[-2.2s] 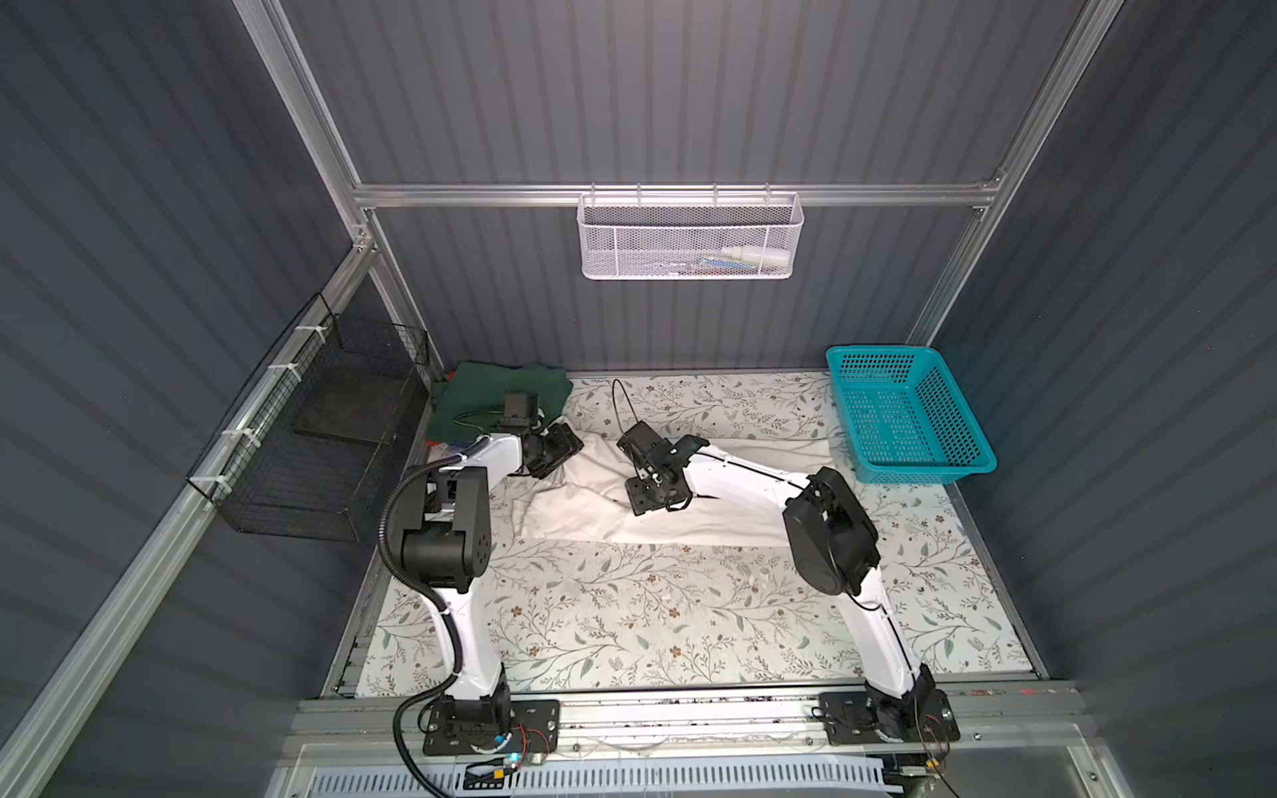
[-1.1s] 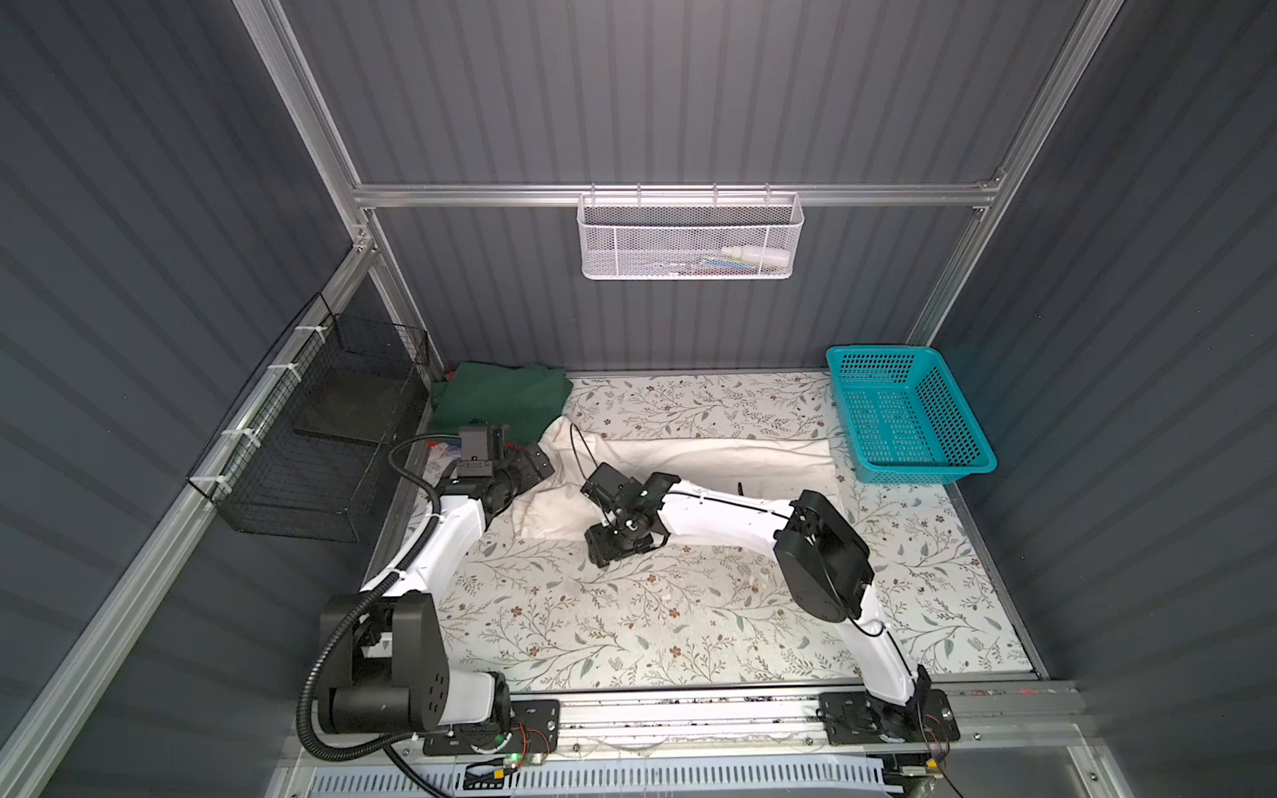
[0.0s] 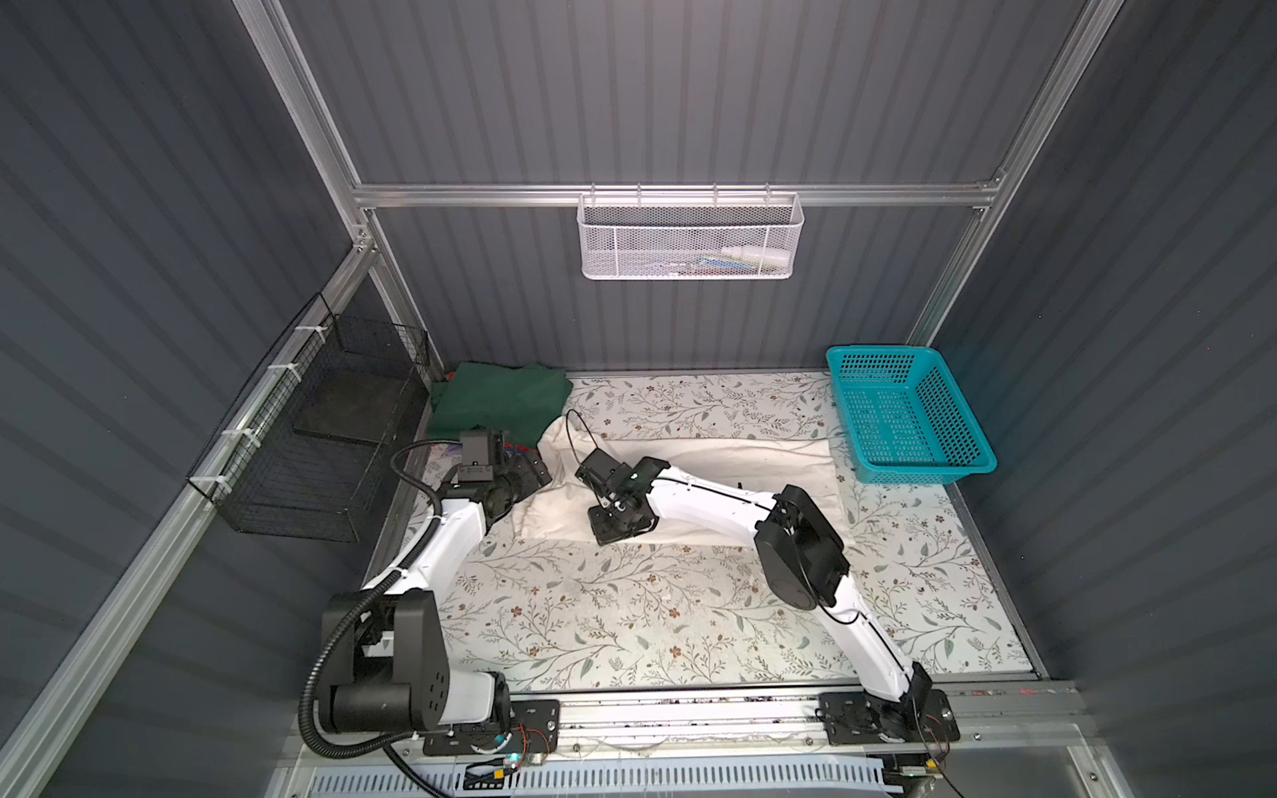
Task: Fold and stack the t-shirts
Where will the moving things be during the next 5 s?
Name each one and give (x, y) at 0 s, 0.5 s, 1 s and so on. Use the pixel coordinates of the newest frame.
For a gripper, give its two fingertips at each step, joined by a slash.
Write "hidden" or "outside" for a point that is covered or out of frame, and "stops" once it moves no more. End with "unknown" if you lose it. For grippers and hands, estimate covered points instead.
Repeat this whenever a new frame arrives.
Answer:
robot's left gripper: (509, 490)/(543, 467) (516, 494)/(549, 473) (523, 492)/(553, 474) (526, 496)/(556, 478) (550, 493)/(566, 486) (576, 525)/(593, 519) (583, 525)/(595, 521) (583, 509)/(597, 505) (590, 503)/(591, 503) (582, 478)/(583, 478) (575, 464)/(576, 464)
robot's right gripper: (605, 534)/(607, 534) (614, 503)/(615, 503) (614, 485)/(615, 485) (627, 482)/(628, 482) (632, 478)/(634, 479) (631, 479)/(633, 479) (631, 480)/(633, 480) (631, 480)/(633, 480) (631, 480)/(632, 481) (634, 486)/(637, 486) (638, 482)/(643, 482)

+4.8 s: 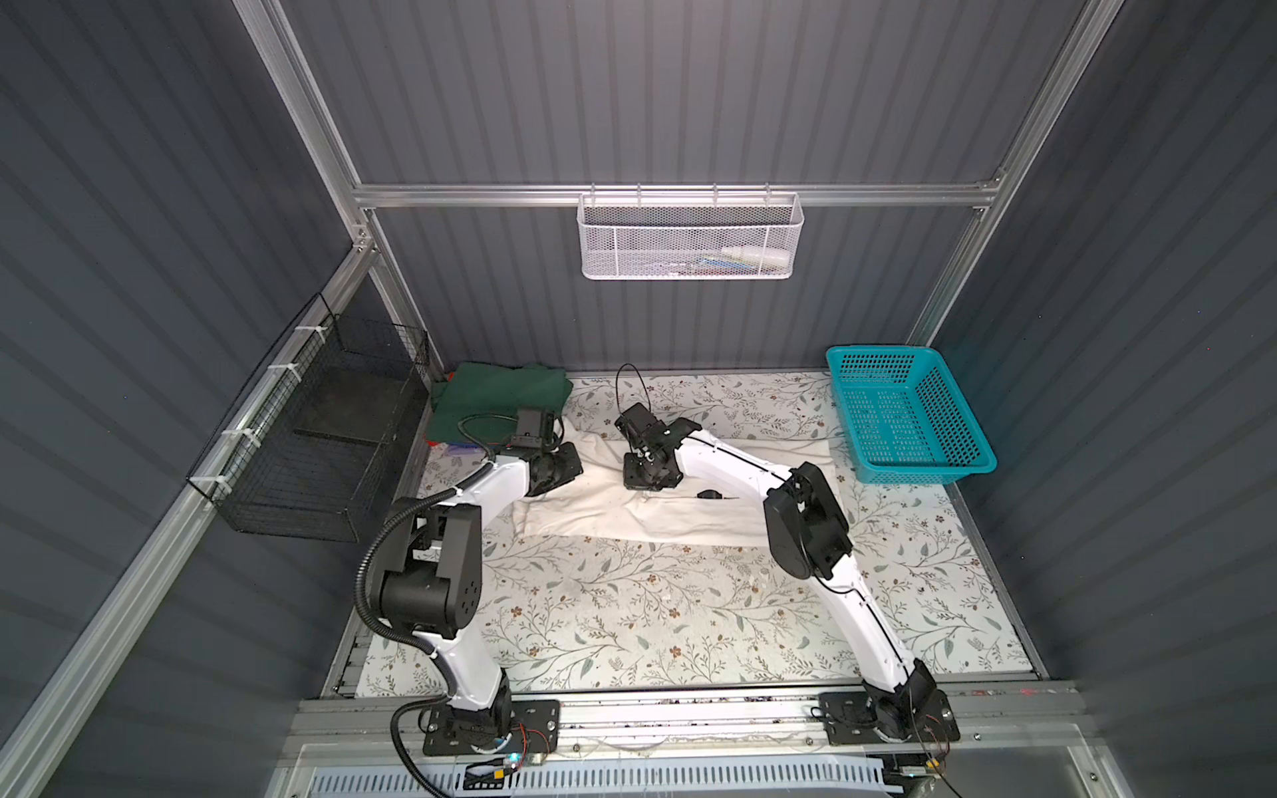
white t-shirt: (678, 493) (678, 493) (682, 493) (682, 493) (682, 493) (690, 489) (700, 491) (730, 498) (726, 519) (702, 517) (694, 521)
robot's left gripper: (574, 469)/(574, 469) (573, 461)/(583, 456) (552, 442)/(592, 425) (579, 482)/(623, 472) (583, 497)/(624, 488) (603, 488)/(625, 483) (620, 484)/(635, 480) (652, 455)/(666, 452) (668, 434)/(683, 434) (683, 425)/(699, 425) (662, 410)/(691, 406)
robot's right gripper: (635, 483)/(640, 483) (641, 473)/(655, 474) (655, 457)/(700, 459) (751, 488)/(792, 494) (749, 494)/(784, 501) (756, 493)/(771, 495) (761, 499)/(769, 500) (763, 520)/(771, 522) (734, 564)/(743, 565) (682, 565)/(691, 566) (664, 559)/(696, 560)

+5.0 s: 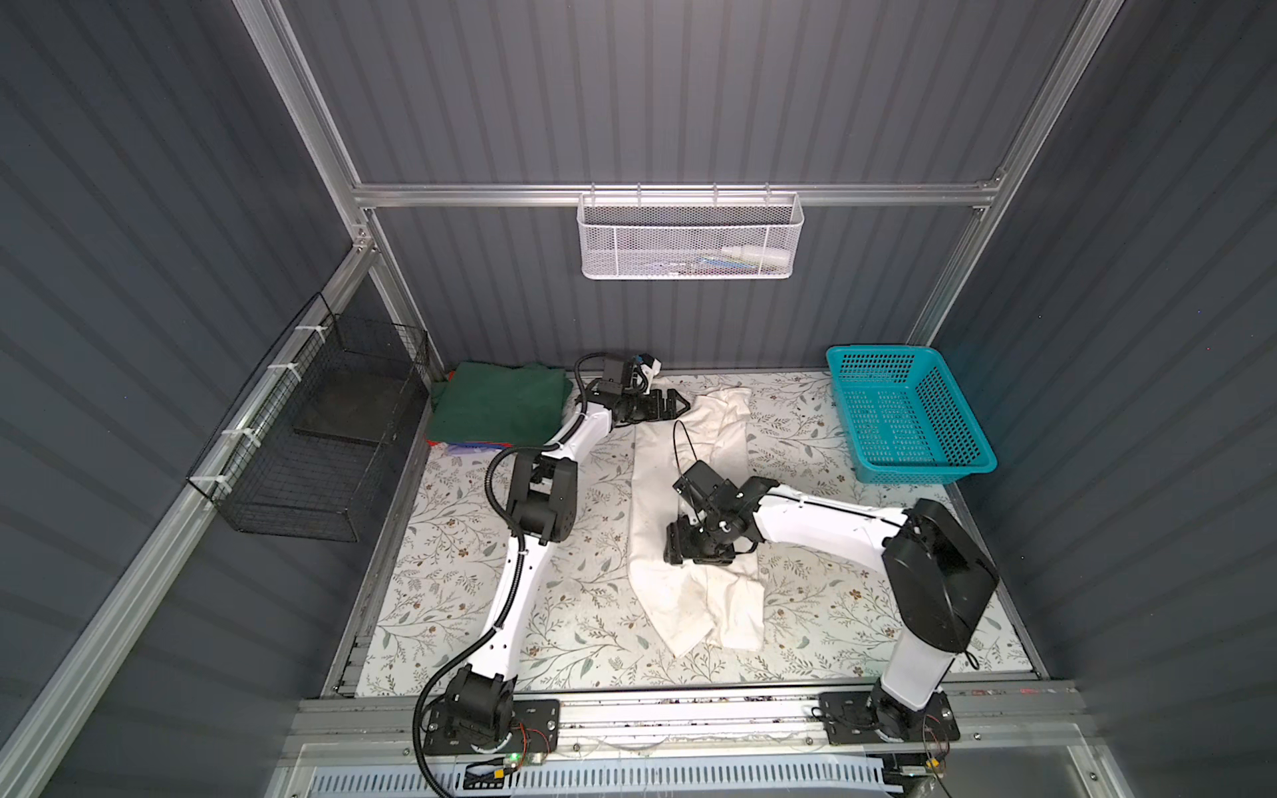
robot's left gripper: (662, 410)/(691, 406) (654, 389)/(687, 387) (621, 418)/(661, 414) (589, 494)/(627, 488) (600, 601)/(629, 595) (634, 639)/(663, 640) (655, 646)/(679, 647) (654, 635)/(655, 635) (637, 633)/(637, 633) (619, 620)/(619, 620) (619, 589)/(620, 589)
robot's right gripper: (664, 559)/(696, 560) (698, 554)/(748, 559) (737, 577)/(785, 589) (740, 585)/(785, 596) (756, 635)/(789, 645) (742, 645)/(768, 653) (743, 650)/(757, 654) (752, 644)/(753, 644) (744, 654)/(745, 655) (746, 635)/(747, 635) (758, 601)/(759, 602)

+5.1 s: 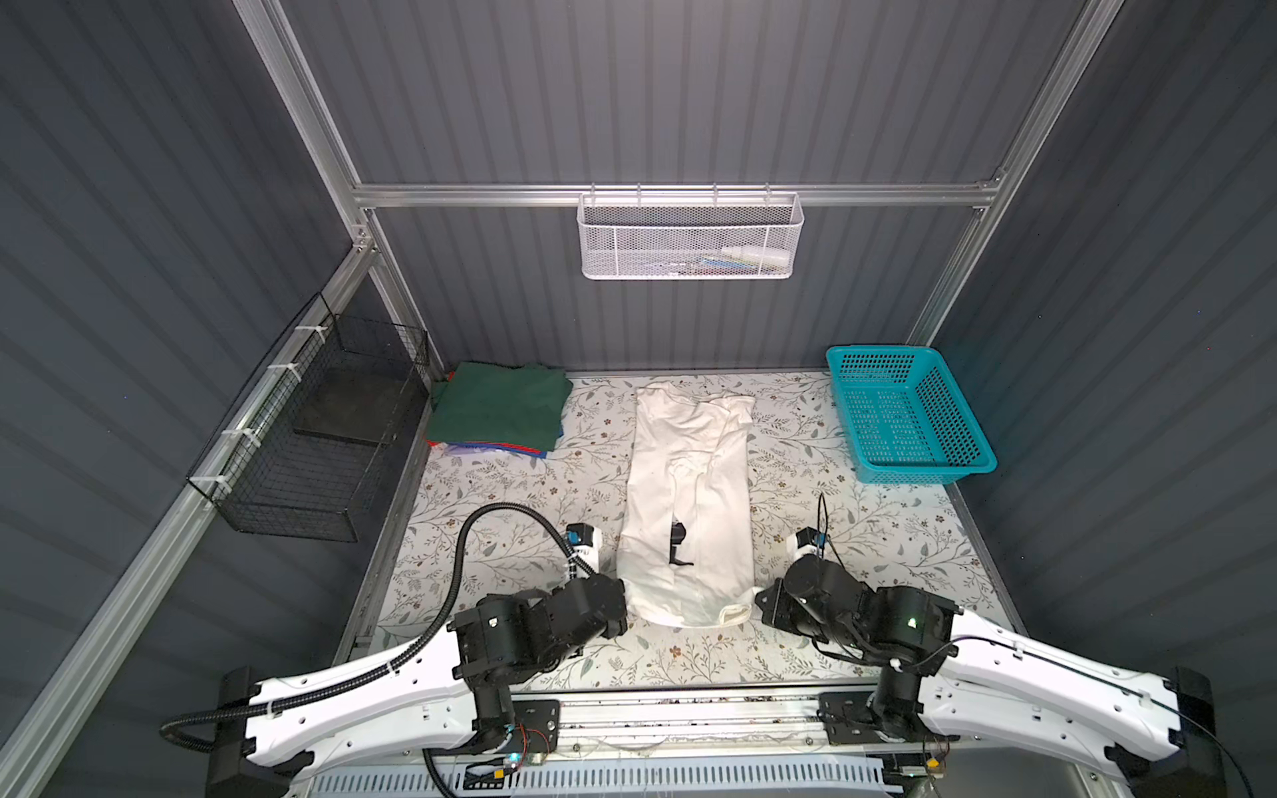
white t-shirt: (686, 513) (688, 501) (687, 493) (686, 483) stops
robot's left gripper: (620, 586)/(621, 586) (615, 555)/(616, 555) (620, 519)/(621, 519) (621, 495)/(622, 495) (614, 476)/(648, 464) (589, 472)/(631, 460) (580, 542)/(618, 529) (603, 564)/(631, 553) (611, 567)/(634, 558) (625, 554)/(628, 553) (623, 547)/(624, 547)
robot's right gripper: (757, 599)/(759, 599) (755, 578)/(756, 578) (743, 538)/(744, 539) (743, 506)/(744, 507) (738, 492)/(758, 505) (747, 501)/(784, 524) (749, 562)/(775, 583) (733, 563)/(751, 579) (729, 563)/(744, 576) (732, 568)/(736, 572) (736, 555)/(738, 556)

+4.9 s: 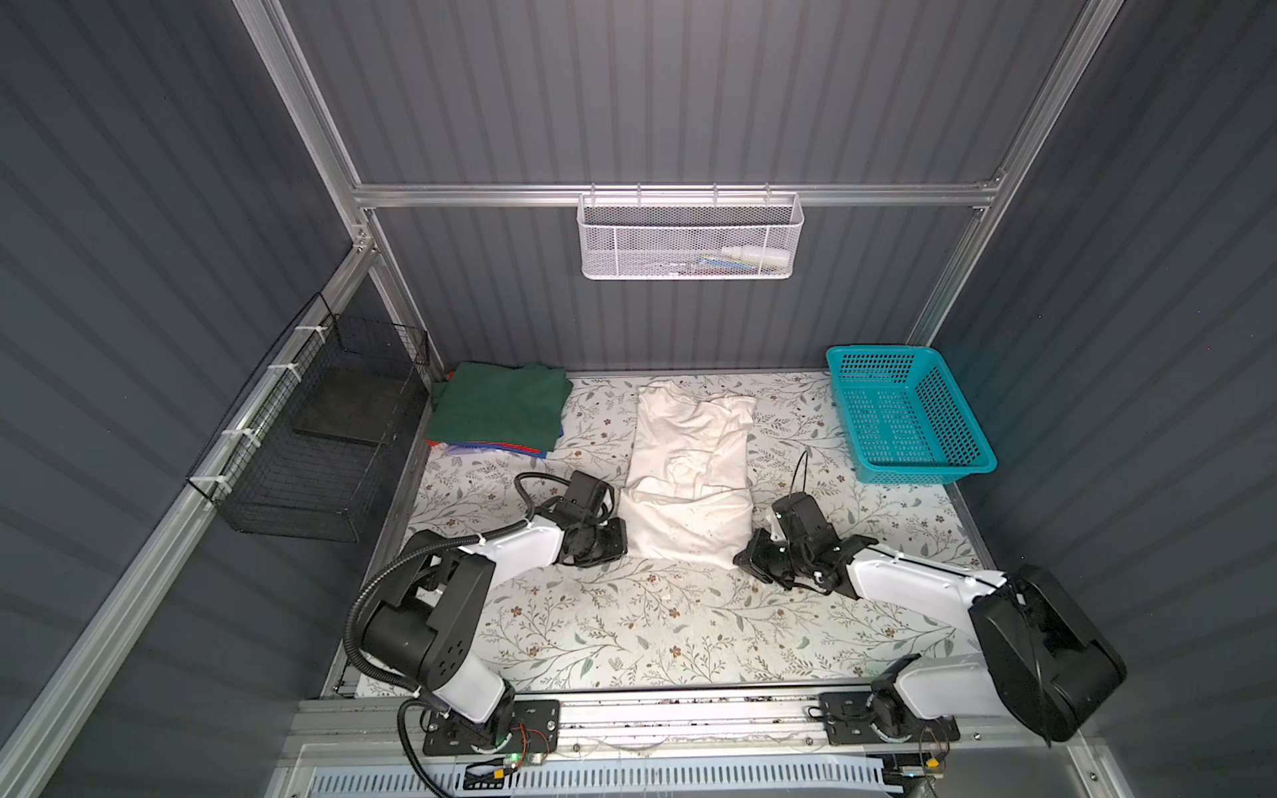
white t-shirt: (688, 479) (690, 471) (689, 493) (685, 510) (686, 522) (689, 528) (690, 530) (689, 522) stops
robot's left gripper: (625, 550)/(626, 550) (619, 518)/(620, 518) (615, 542)/(616, 541) (603, 536)/(604, 536) (614, 513)/(615, 513) (622, 506)/(623, 506) (634, 484)/(635, 484) (633, 456)/(634, 456) (591, 449)/(635, 443) (594, 479)/(633, 473) (594, 513)/(630, 503)
robot's right gripper: (735, 561)/(737, 562) (744, 534)/(745, 535) (751, 561)/(752, 562) (754, 565)/(756, 566) (756, 551)/(758, 552) (757, 542)/(759, 543) (755, 517)/(757, 519) (751, 488)/(757, 492) (743, 468)/(780, 490) (739, 485)/(772, 504) (743, 496)/(757, 504)

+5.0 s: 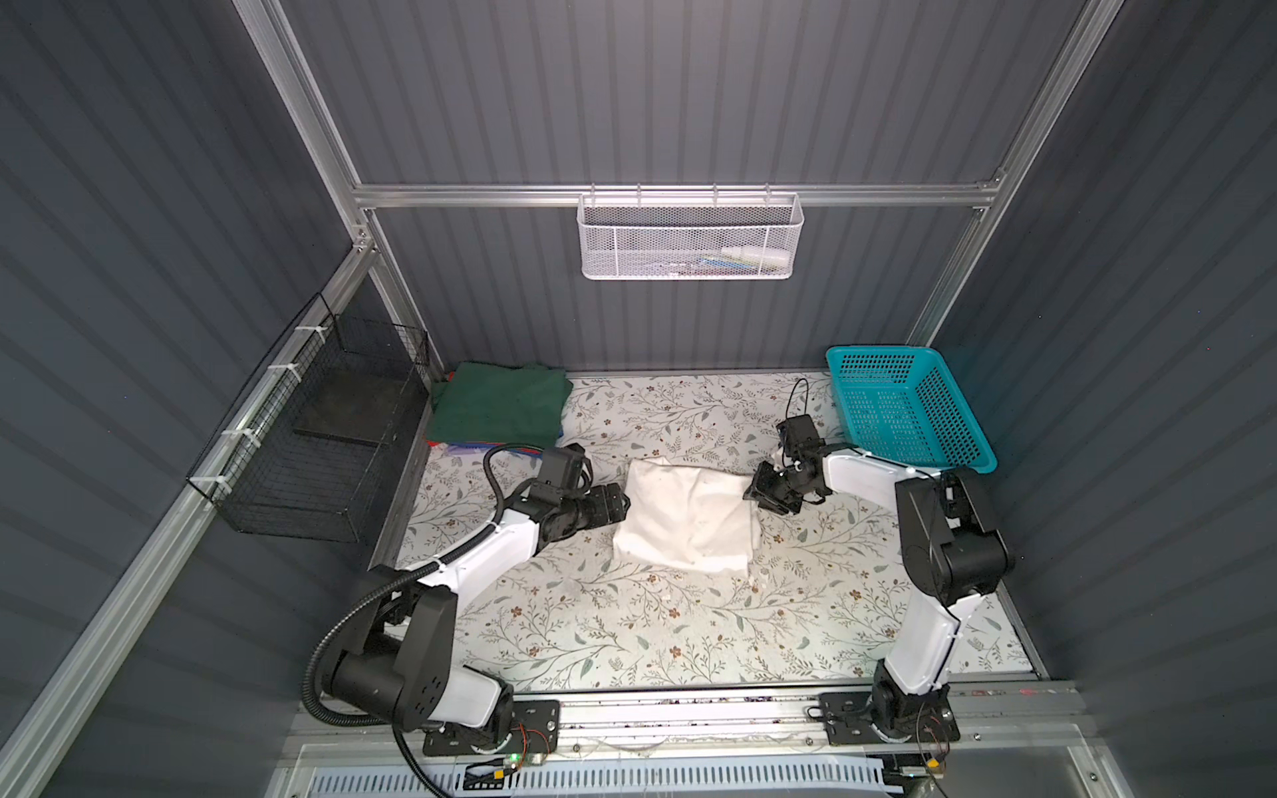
white t-shirt: (688, 515) (690, 515) (690, 515) (690, 515) (690, 515) (692, 516) (690, 517) (669, 492) (644, 461) (595, 429) (546, 396)
robot's left gripper: (594, 513)/(630, 503) (611, 537)/(633, 528) (607, 546)/(630, 538) (604, 514)/(640, 504) (616, 502)/(649, 494) (647, 495)/(660, 492) (650, 490)/(653, 490) (646, 459)/(649, 459) (629, 416)/(632, 416) (585, 376)/(588, 377) (529, 342)/(532, 343)
robot's right gripper: (743, 496)/(757, 504) (749, 497)/(752, 499) (750, 498)/(752, 499) (750, 497)/(752, 499) (748, 497)/(750, 498) (747, 497)/(750, 498) (742, 490)/(762, 504) (762, 503)/(801, 527) (794, 526)/(835, 550) (801, 535)/(845, 557) (801, 539)/(846, 561)

